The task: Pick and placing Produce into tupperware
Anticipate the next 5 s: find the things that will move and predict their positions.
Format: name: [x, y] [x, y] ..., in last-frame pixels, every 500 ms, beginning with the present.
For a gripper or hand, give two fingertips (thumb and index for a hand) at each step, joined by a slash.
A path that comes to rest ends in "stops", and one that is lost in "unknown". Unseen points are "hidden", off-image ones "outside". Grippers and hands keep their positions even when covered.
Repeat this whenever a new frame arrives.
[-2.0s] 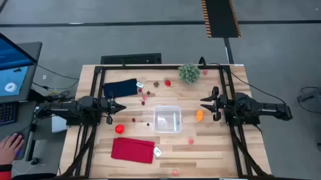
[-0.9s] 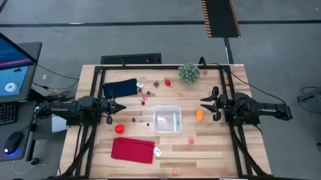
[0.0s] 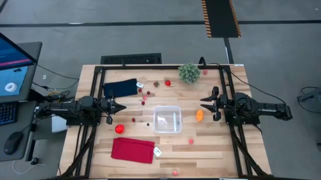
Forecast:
robot's left gripper: [126, 107]/[126, 107] [126, 107]/[126, 107] [126, 107]/[126, 107] [126, 107]/[126, 107] [124, 101]/[124, 101] [124, 97]/[124, 97] [123, 93]/[123, 93] stops
robot's right gripper: [201, 105]/[200, 100] [201, 105]/[200, 100] [201, 105]/[200, 100] [200, 103]/[201, 98] [203, 103]/[202, 99] [202, 110]/[201, 106] [202, 113]/[202, 109] [203, 113]/[206, 109] [199, 118]/[204, 110] [196, 119]/[202, 110] [199, 119]/[205, 111]

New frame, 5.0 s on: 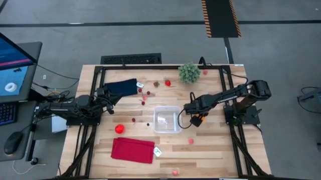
orange produce piece: [200, 116] [200, 116] [201, 116] [201, 116] [201, 116] [199, 115] [196, 114] [193, 113] [187, 110] [177, 113] [172, 118]
robot's right gripper: [199, 119]/[205, 111] [198, 120]/[203, 112] [198, 120]/[203, 112] [199, 119]/[203, 112] [200, 119]/[205, 113] [200, 119]/[204, 114] [196, 118]/[199, 112] [192, 117]/[195, 112] [185, 115]/[188, 110] [176, 118]/[179, 112] [173, 122]/[175, 116]

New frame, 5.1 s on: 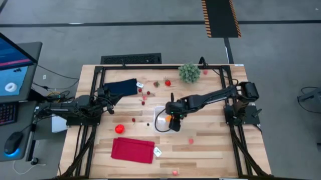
robot's right gripper: [171, 123]/[173, 117] [168, 125]/[170, 118] [167, 124]/[169, 117] [169, 125]/[171, 116] [172, 122]/[173, 112] [180, 97]/[187, 88] [192, 95]/[201, 88] [199, 99]/[209, 93] [199, 103]/[208, 98] [207, 88]/[216, 85] [204, 84]/[213, 81]

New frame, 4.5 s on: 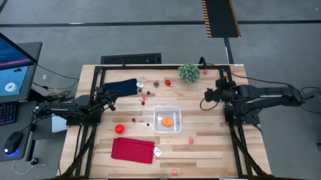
robot's left gripper: [122, 90]/[122, 90] [122, 90]/[122, 90] [122, 90]/[122, 90] [122, 91]/[122, 91] [122, 91]/[122, 91] [122, 90]/[122, 90] [122, 90]/[122, 90] [121, 89]/[121, 89] [121, 88]/[121, 88] [120, 87]/[120, 87] [117, 84]/[117, 84]
robot's right gripper: [207, 88]/[216, 85] [204, 84]/[213, 81] [202, 86]/[210, 81] [205, 78]/[214, 75] [206, 70]/[214, 70] [200, 66]/[208, 67] [202, 64]/[209, 67] [203, 66]/[211, 68] [203, 68]/[211, 71] [203, 67]/[210, 70] [205, 69]/[213, 69]

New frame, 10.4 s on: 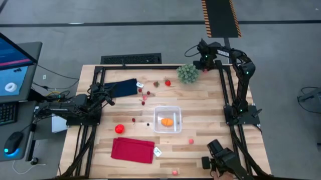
small pink fruit: [205, 71] [206, 67] [203, 57] hidden hidden hidden hidden hidden hidden hidden [167, 114]
human hand: [213, 172]/[220, 169] [215, 170]/[221, 167] [213, 165]/[220, 163] outside outside outside outside outside outside outside outside
robot's right gripper: [203, 72]/[206, 72] [204, 68]/[207, 67] [201, 58]/[204, 57] [186, 56]/[190, 55] [165, 82]/[168, 79] [161, 113]/[163, 109] [163, 115]/[165, 112] [166, 113]/[168, 109] [166, 114]/[170, 107] [162, 109]/[166, 102] [162, 86]/[168, 82]

